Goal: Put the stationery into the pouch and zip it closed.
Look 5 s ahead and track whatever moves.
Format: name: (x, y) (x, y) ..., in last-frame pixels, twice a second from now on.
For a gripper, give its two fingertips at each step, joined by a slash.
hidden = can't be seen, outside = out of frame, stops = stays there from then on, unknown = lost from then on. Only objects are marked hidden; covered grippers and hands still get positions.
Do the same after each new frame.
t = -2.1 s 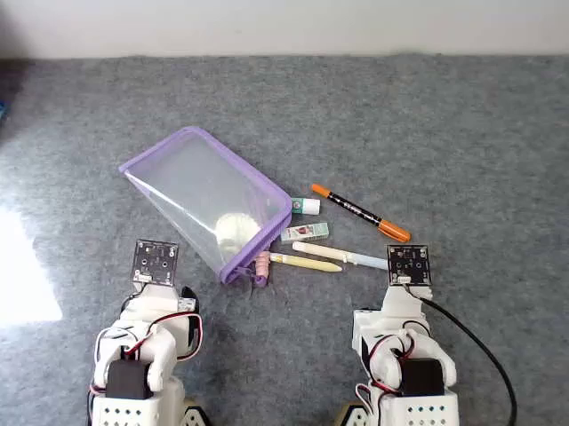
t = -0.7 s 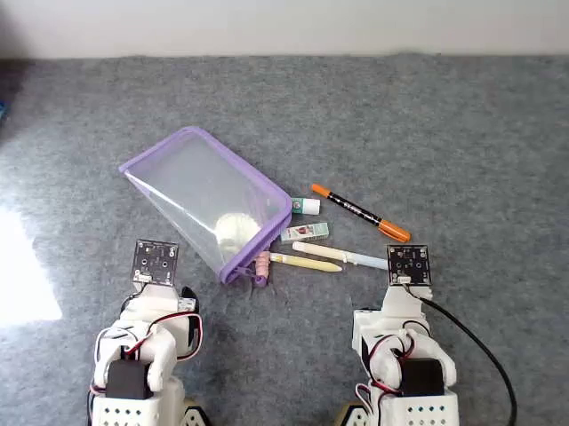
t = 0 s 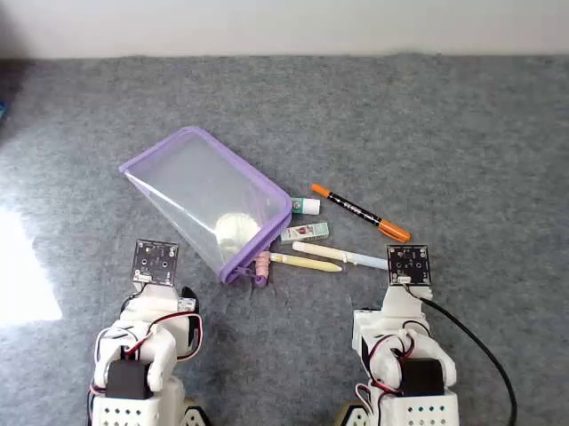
purple mesh zipper pouch: (210, 201) (210, 201) (210, 201) (210, 201) (210, 201) (200, 198) (175, 193) (149, 187) stops
eraser in printed sleeve: (304, 233) (304, 233) (304, 233) (304, 233) (304, 233) (304, 233) hidden hidden (301, 221) (301, 221) hidden
right gripper: (387, 296)/(397, 296) (383, 296)/(394, 296) (381, 296)/(392, 296) (358, 278)/(370, 275) (334, 261)/(348, 255) (303, 244)/(318, 234) (261, 225)/(278, 211) (219, 206)/(238, 187) (231, 217)/(254, 196) (243, 212)/(260, 197) (247, 212)/(261, 201)

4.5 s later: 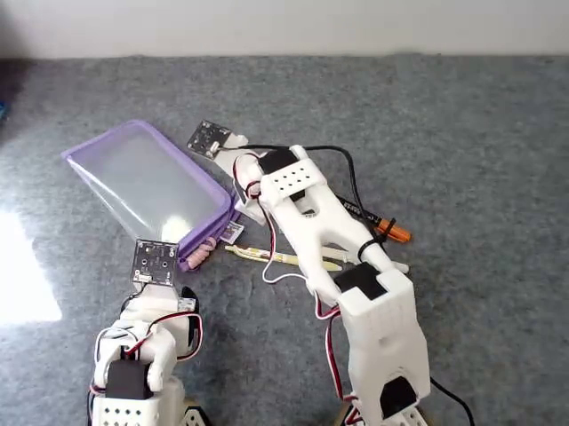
purple mesh zipper pouch: (149, 190) (149, 190) (149, 190) (161, 187) (175, 181) (175, 181) (175, 181) (175, 181) (175, 181) (175, 181) (170, 176)
right gripper: (243, 212)/(260, 197) (247, 212)/(261, 201) (252, 213)/(261, 204) (291, 207)/(301, 198) (334, 213)/(350, 194) (298, 230)/(311, 202) (264, 241)/(272, 214) (258, 246)/(266, 217) (260, 248)/(265, 226) (258, 238)/(262, 226) (251, 222)/(254, 212)

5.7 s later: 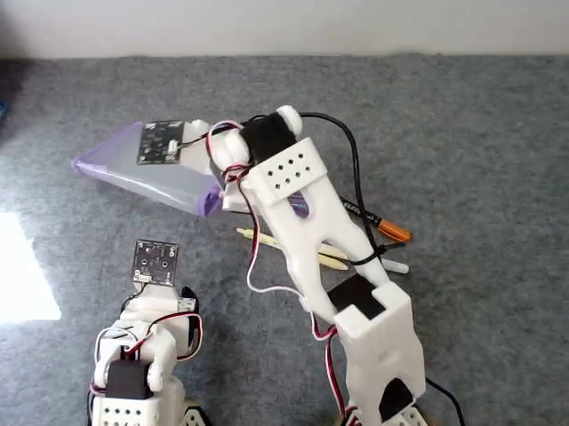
purple mesh zipper pouch: (160, 168) (151, 177) (157, 185) (157, 186) (157, 186) (157, 188) (158, 191) (160, 193) (158, 195) (187, 197) (188, 203)
left gripper: (171, 289)/(184, 289) (171, 289)/(184, 289) (196, 292)/(210, 295) (171, 271)/(207, 270) (146, 250)/(203, 244) (134, 240)/(194, 233) (132, 239)/(181, 231) (129, 237)/(169, 228) (131, 236)/(139, 235) (131, 236)/(138, 236) (130, 246)/(139, 245)
right gripper: (240, 198)/(242, 187) (215, 199)/(216, 188) (220, 205)/(222, 194) (220, 206)/(222, 195) (220, 206)/(222, 196) (219, 212)/(220, 201) (218, 220)/(219, 209) (217, 228)/(218, 217) (219, 228)/(220, 217) (287, 185)/(291, 175) (289, 185)/(293, 175)

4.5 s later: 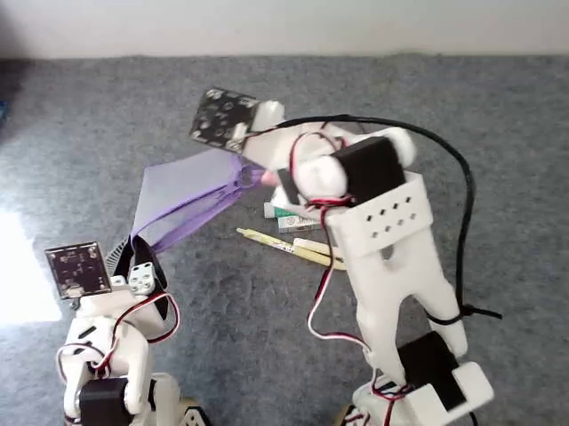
purple mesh zipper pouch: (187, 197) (188, 203) (206, 204) (180, 214) (168, 236) (157, 253) (151, 252) stops
orange and black marker: hidden hidden hidden hidden hidden (361, 213) (361, 213) (361, 212) (360, 206) (361, 204) (334, 221)
left gripper: (131, 236)/(138, 236) (130, 246)/(139, 245) (134, 247)/(183, 243) (130, 248)/(140, 251) (111, 262)/(121, 265) (94, 274)/(105, 277) (88, 278)/(100, 279) (90, 280)/(100, 281) (90, 280)/(100, 281) (89, 279)/(100, 280) (86, 274)/(97, 274)
right gripper: (287, 185)/(291, 175) (289, 185)/(293, 175) (287, 185)/(291, 175) (288, 182)/(293, 171) (332, 201)/(347, 184) (364, 216)/(389, 193) (350, 212)/(374, 189) (336, 203)/(357, 183) (334, 192)/(348, 179) (333, 181)/(341, 174) (304, 180)/(314, 171)

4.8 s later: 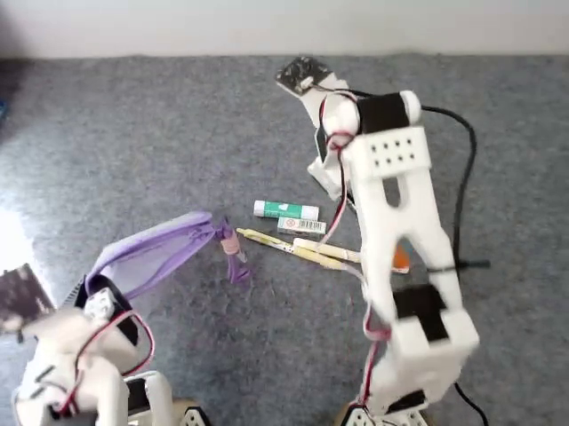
orange and black marker: (367, 221) (284, 221) (197, 222) (121, 226) (137, 248) (123, 261) stops
right gripper: (333, 178)/(342, 171) (259, 181)/(273, 172) (177, 184)/(195, 171) (91, 194)/(109, 176) (134, 233)/(154, 207) (257, 233)/(296, 203) (325, 229)/(364, 214) (298, 211)/(327, 190) (282, 211)/(304, 195) (271, 205)/(287, 192) (279, 169)/(293, 159)

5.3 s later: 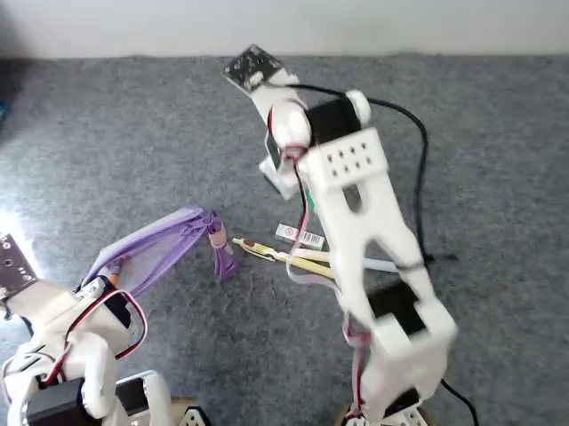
purple mesh zipper pouch: (143, 252) (144, 245) (140, 229) (140, 229) (141, 232) (141, 230) stops
green and white glue stick: (307, 197) (254, 252) (142, 216) (118, 216) (128, 221) (130, 242) hidden hidden hidden hidden hidden
left gripper: (87, 279)/(100, 276) (88, 273)/(100, 270) (79, 251)/(91, 248) stops
right gripper: (291, 184)/(304, 174) (239, 256)/(258, 238) (108, 215)/(140, 188) (85, 217)/(113, 187) (109, 209)/(136, 182) (170, 169)/(209, 146) (264, 187)/(308, 174) (303, 219)/(341, 207) (297, 225)/(328, 212) (296, 226)/(320, 215) (295, 227)/(312, 218)

